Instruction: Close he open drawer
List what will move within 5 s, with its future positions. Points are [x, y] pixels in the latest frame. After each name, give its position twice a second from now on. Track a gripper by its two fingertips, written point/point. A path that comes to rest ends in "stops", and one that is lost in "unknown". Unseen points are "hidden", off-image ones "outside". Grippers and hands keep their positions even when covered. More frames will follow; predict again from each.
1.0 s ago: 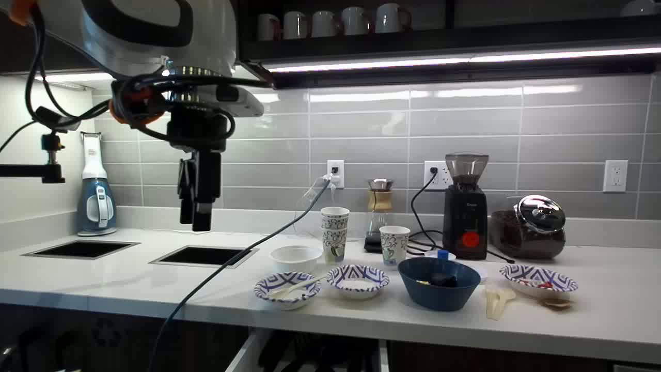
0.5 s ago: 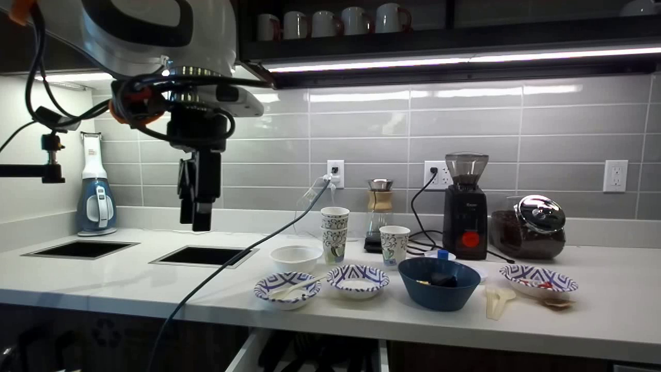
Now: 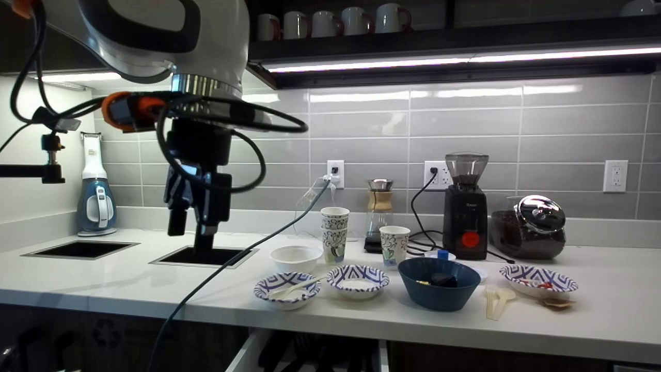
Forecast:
dark drawer with white sides: [308, 364] [308, 364] [308, 364] [308, 364] [308, 364] [308, 364] [308, 364] [308, 364] [309, 363] [314, 361] [324, 358]
gripper: [201, 251]/[177, 236] [196, 322]/[145, 288] outside/[194, 355] outside outside outside outside outside outside outside [319, 371]/[319, 371]

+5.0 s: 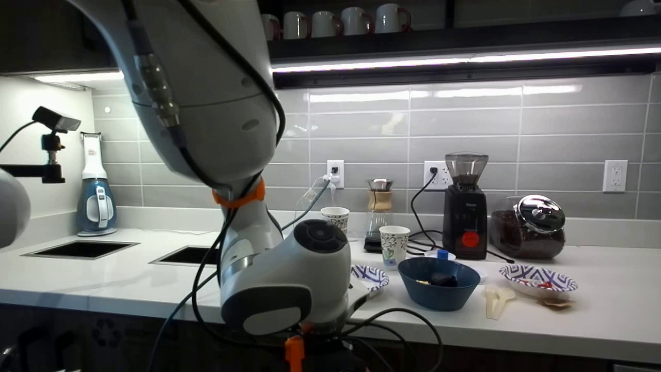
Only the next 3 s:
gripper: [319, 371]/[319, 371] [320, 363]/[320, 363] [329, 366]/[329, 366] [317, 357]/[316, 357] [282, 301]/[281, 301] [236, 233]/[220, 233] [203, 147]/[172, 154]

